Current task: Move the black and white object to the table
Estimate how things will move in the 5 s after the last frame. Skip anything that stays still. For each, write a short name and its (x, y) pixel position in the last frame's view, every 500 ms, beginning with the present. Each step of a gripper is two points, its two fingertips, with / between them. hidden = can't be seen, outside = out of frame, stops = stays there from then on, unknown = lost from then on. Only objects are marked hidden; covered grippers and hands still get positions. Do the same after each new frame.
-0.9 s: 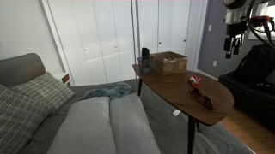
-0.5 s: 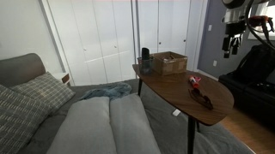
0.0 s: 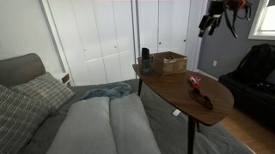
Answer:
gripper: (209, 35)/(200, 37) (180, 32)/(170, 32) (178, 33)/(168, 33) (173, 39)/(162, 40) (159, 45)/(147, 44) (154, 49)/(143, 48) (152, 49)/(141, 49) (149, 52)/(139, 52) (145, 50)/(140, 50) (141, 39)/(141, 39) (143, 39)/(138, 40)

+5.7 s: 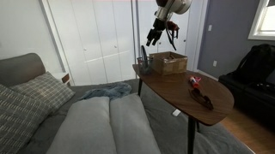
black and white oblong object: (145, 59) (145, 59) (145, 59) (145, 59) (145, 59) (145, 57) (150, 56) (159, 56) (169, 56) (175, 67) (179, 78)
gripper: (153, 45)/(148, 46) (153, 48)/(148, 49) (150, 50)/(145, 50) (148, 52)/(143, 51) (145, 53)/(140, 52) (143, 54)/(139, 54) (142, 40)/(139, 39) (151, 32)/(149, 31) (164, 51)/(161, 51) (173, 66)/(169, 68) (173, 74)/(170, 78)

